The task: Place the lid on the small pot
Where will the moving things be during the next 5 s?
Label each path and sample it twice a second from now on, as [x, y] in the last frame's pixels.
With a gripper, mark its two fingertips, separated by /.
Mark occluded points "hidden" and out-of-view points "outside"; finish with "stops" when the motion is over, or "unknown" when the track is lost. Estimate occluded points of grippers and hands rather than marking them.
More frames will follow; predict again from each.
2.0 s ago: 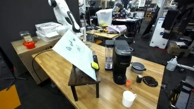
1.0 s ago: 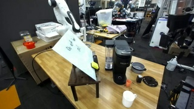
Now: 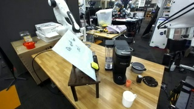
gripper: [175, 65]/[167, 71] [175, 65]/[166, 71] [172, 65]/[163, 70] [173, 69]/[164, 74] [173, 69]/[165, 75] [169, 68]/[160, 73] [165, 74]/[155, 78] [165, 77]/[155, 80] [165, 77]/[155, 80] [160, 75]/[150, 77] [158, 76]/[148, 78]

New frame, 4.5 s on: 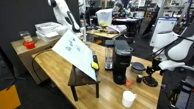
gripper: [160, 75]/[150, 77] [158, 76]/[148, 78] [157, 77]/[148, 79] [156, 80]/[146, 81] [155, 79]/[146, 80] [155, 80]/[146, 81] [154, 79]/[145, 80] [154, 78]/[144, 79] [155, 78]/[146, 79] [156, 80]/[148, 81] [153, 80]/[150, 81]

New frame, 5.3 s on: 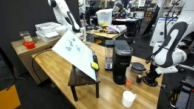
dark round pot lid: [150, 81] [150, 81] [151, 80] [149, 74] [146, 68] [143, 61] [142, 60] [139, 62] [139, 64] [139, 65] [139, 66]
gripper: [153, 81]/[150, 81] [153, 81]/[150, 81] [154, 79]/[151, 80] [152, 74]/[149, 75] [151, 66]/[148, 67] [146, 60]/[144, 61] [145, 59]/[142, 60] [142, 61]/[139, 61] [143, 64]/[140, 65] [143, 63]/[139, 65] [145, 62]/[137, 64]

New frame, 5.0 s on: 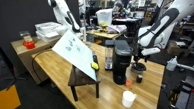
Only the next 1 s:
gripper: [145, 62]/[137, 64] [153, 69]/[144, 71] [165, 77]/[154, 79]

